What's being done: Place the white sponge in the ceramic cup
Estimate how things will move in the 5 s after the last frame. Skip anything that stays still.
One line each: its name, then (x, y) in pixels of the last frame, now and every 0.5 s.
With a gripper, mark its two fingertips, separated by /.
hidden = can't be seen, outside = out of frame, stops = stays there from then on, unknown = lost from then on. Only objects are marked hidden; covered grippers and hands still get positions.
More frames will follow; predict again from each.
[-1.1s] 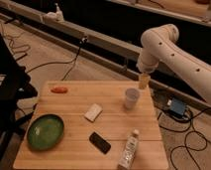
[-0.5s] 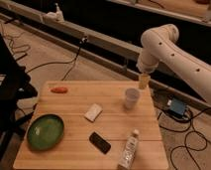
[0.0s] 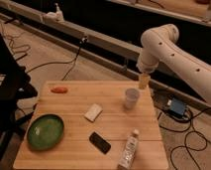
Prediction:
white sponge: (93, 113) (93, 113) (93, 113) (93, 113) (93, 113) (93, 113) (93, 113) (93, 113) (93, 113) (93, 113) (97, 110)
robot's right gripper: (141, 90)/(139, 69) (141, 90)/(139, 69) (141, 90)/(139, 69) (133, 89)/(127, 68) (113, 99)/(103, 81) (105, 107)/(92, 90) (111, 109)/(99, 92) (108, 113)/(97, 96) (104, 117)/(92, 102) (100, 119)/(89, 105) (98, 117)/(92, 109)

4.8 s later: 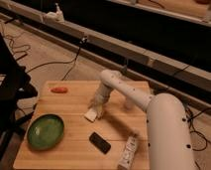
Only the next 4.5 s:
white sponge: (93, 113) (103, 105) (112, 97) (122, 89) (128, 89) (132, 87) (134, 89) (135, 91) (134, 93) (133, 95)
robot's right gripper: (98, 118)/(90, 108) (100, 110)/(99, 109) (109, 97)/(108, 96) (126, 89)/(126, 88) (132, 89)/(132, 88) (136, 87)/(136, 86) (140, 92)/(140, 88) (139, 98)/(140, 85) (140, 99)/(140, 83) (138, 99)/(138, 82)

